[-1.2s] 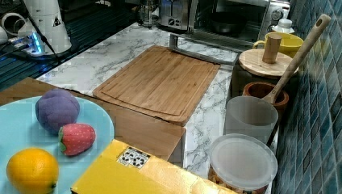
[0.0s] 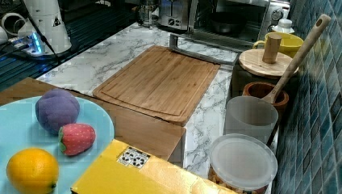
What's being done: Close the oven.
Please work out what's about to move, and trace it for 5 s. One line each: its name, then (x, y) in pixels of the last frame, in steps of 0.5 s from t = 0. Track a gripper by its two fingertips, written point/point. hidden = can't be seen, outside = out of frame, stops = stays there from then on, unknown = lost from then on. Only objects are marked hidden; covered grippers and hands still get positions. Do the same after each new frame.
toaster oven glass door: (209, 48) (209, 48) (209, 48) (209, 48) (209, 48) (209, 48) (209, 48) (211, 43) (213, 38) (214, 36) (215, 34)
black robot gripper: outside outside (176, 49)/(197, 53) (178, 48)/(199, 52) (180, 48)/(201, 51) (181, 48)/(202, 51) (181, 47)/(203, 50) (178, 38)/(203, 42) (176, 29)/(204, 34) (178, 22)/(205, 33) (180, 14)/(205, 31)

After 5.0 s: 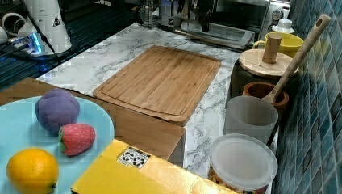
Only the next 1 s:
toaster oven glass door: (215, 34) (223, 23) (228, 17)

